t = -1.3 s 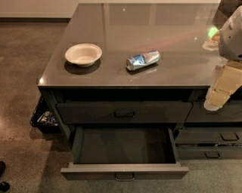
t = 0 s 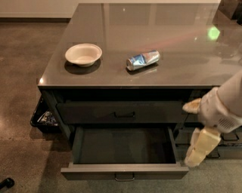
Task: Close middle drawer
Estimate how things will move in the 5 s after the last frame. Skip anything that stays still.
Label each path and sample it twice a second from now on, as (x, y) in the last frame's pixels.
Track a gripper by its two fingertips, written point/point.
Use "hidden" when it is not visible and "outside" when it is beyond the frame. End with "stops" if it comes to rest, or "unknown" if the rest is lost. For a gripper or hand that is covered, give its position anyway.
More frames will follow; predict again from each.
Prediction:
robot gripper: (183, 108)/(190, 164) (165, 126)/(176, 180) (155, 136)/(167, 189) (149, 144)/(159, 191) (138, 156)/(150, 191) (134, 165)/(146, 191) (138, 170)/(150, 191) (137, 171)/(149, 191) (132, 175)/(144, 191) (127, 177)/(140, 191) (126, 176)/(138, 191)

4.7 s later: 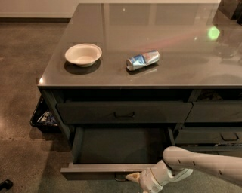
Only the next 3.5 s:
dark gray drawer with metal handle: (124, 154) (124, 152) (124, 151) (124, 150) (124, 143) (124, 135) (123, 134) (123, 132)
robot gripper: (126, 177)/(139, 191) (126, 173)/(138, 191) (126, 171)/(137, 191) (126, 170)/(137, 191) (124, 164)/(134, 191) (123, 158)/(132, 190) (126, 150)/(134, 181) (128, 142)/(137, 173)

